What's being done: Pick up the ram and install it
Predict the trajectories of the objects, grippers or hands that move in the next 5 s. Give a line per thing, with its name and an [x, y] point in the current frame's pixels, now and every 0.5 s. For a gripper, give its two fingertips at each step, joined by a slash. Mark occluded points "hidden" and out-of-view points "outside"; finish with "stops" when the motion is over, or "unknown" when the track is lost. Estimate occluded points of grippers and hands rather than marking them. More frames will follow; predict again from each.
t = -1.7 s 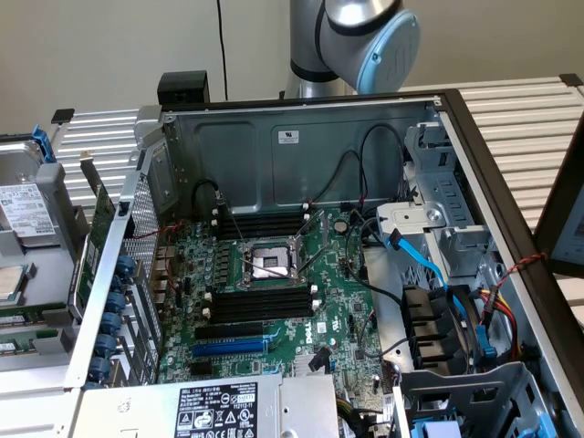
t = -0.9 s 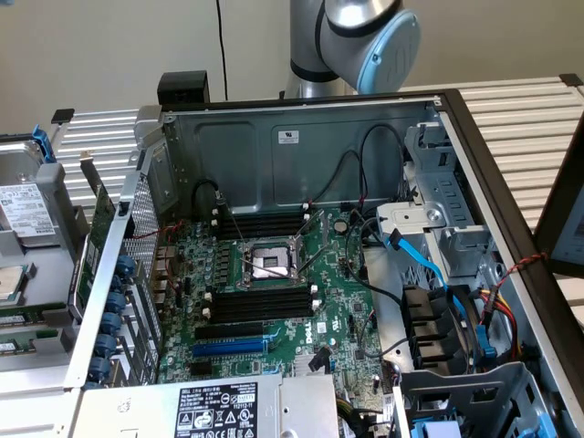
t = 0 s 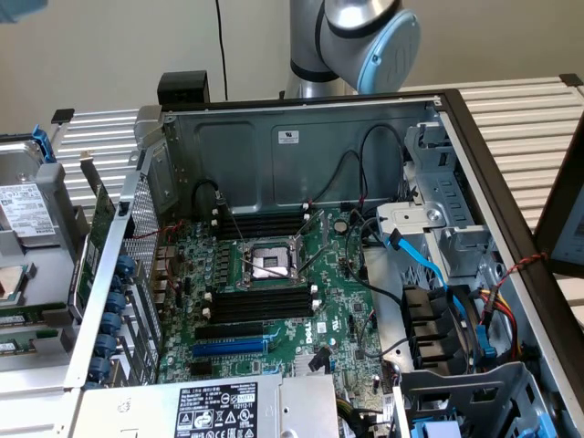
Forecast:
green RAM stick: [7, 343] [7, 343] [7, 343] [7, 343] [7, 343] [7, 343] [7, 340] [5, 334] [4, 328] [2, 321] [1, 309]
black robot gripper: [4, 296]/[0, 283] [7, 301]/[6, 291] [8, 316]/[13, 301] [11, 338]/[21, 314] [17, 349]/[26, 322] [19, 350]/[26, 326] [18, 348]/[24, 326] [14, 340]/[19, 324] [9, 333]/[14, 321] [5, 326]/[8, 318] outside

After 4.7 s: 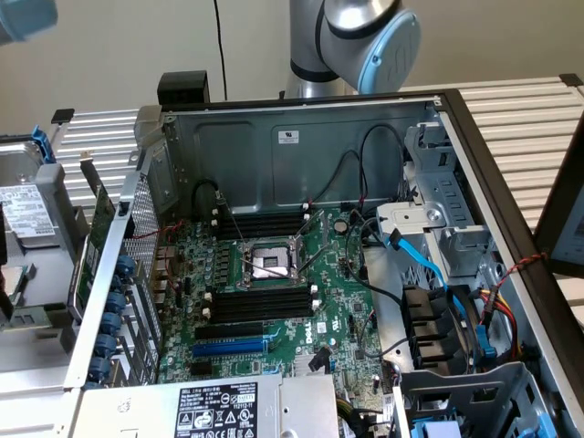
green RAM stick: [2, 318] [1, 303] [0, 287] [0, 273] [0, 260] [0, 248] [0, 233] [0, 217] [0, 201] [0, 184] [0, 181]

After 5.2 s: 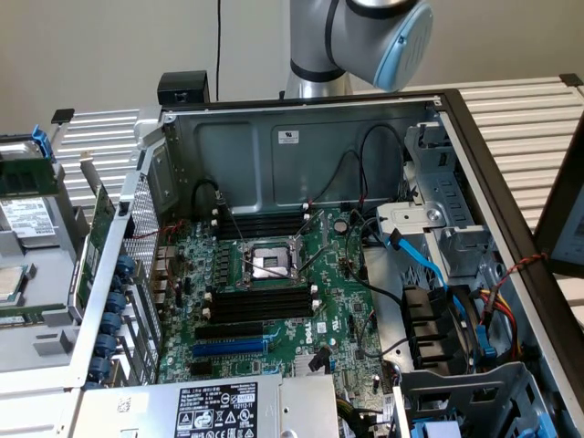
green RAM stick: [0, 180] [11, 177] [29, 174] [54, 172] [79, 170] [108, 168] [137, 166] [174, 165] [202, 165] [220, 166] [234, 166]
black robot gripper: outside outside [40, 177]/[43, 171] [67, 174]/[70, 168] [95, 171]/[98, 165] [124, 169]/[127, 163] [155, 167]/[157, 162] [193, 167]/[194, 162] [221, 167]/[222, 162] [239, 167]/[240, 162] [253, 168]/[254, 162]

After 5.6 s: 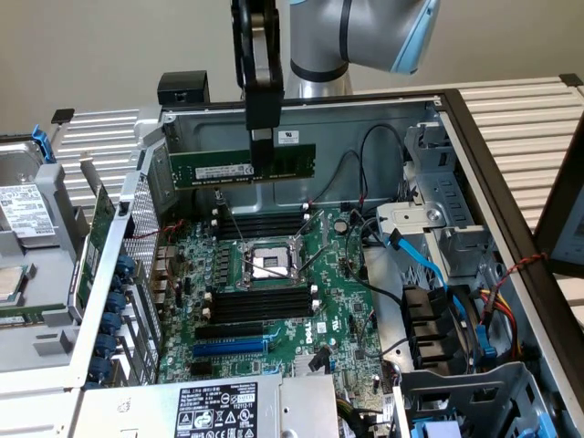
green RAM stick: [244, 166] [244, 152] [245, 138] [245, 124] [245, 120] [245, 118] [245, 120] [245, 121] [245, 124] [245, 134] [246, 143]
black robot gripper: [263, 167]/[263, 162] [263, 153]/[263, 147] [262, 139]/[262, 133] [261, 125]/[261, 120] [261, 120]/[261, 114] [261, 117]/[261, 112] [261, 119]/[261, 113] [261, 120]/[261, 115] [261, 123]/[261, 118] [262, 134]/[262, 128] [262, 143]/[262, 137]

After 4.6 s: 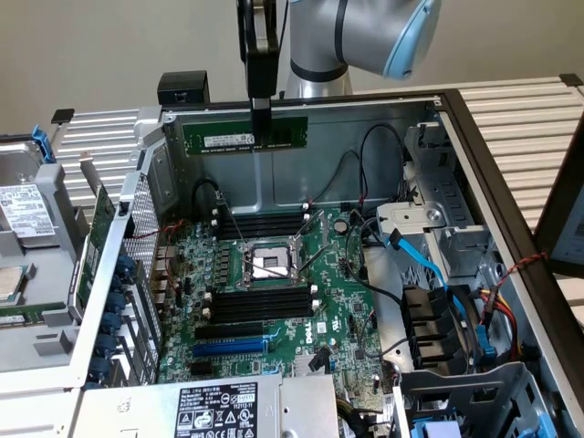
green RAM stick: [245, 136] [247, 145] [247, 153] [248, 161] [249, 170] [249, 178] [250, 186] [250, 190] [251, 194] [250, 205] [249, 216]
black robot gripper: [262, 136]/[262, 130] [262, 145]/[262, 139] [263, 153]/[263, 148] [263, 162]/[263, 156] [264, 170]/[264, 165] [264, 179]/[264, 173] [264, 186]/[264, 181] [265, 191]/[265, 185] [264, 195]/[264, 190] [263, 206]/[263, 200] [263, 217]/[263, 212]

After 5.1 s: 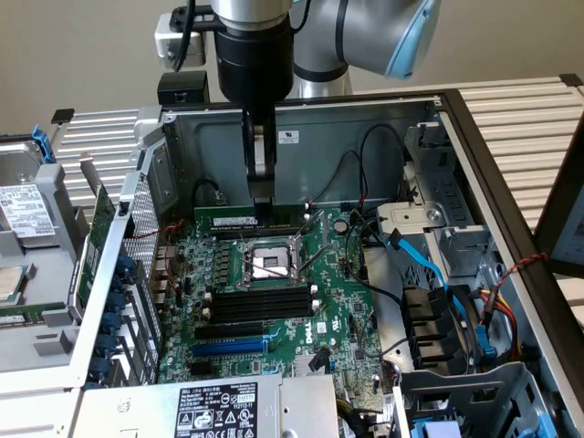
green RAM stick: [250, 219] [251, 226] [251, 232] [252, 235] [253, 239] [254, 243] [255, 247] [256, 251] [257, 255] [257, 258] [258, 263]
black robot gripper: [263, 220]/[263, 214] [264, 227]/[264, 222] [265, 233]/[265, 228] [266, 237]/[266, 231] [267, 240]/[267, 235] [267, 244]/[267, 239] [267, 248]/[267, 243] [269, 252]/[269, 247] [270, 256]/[270, 250] [270, 259]/[270, 254] [271, 264]/[271, 259]

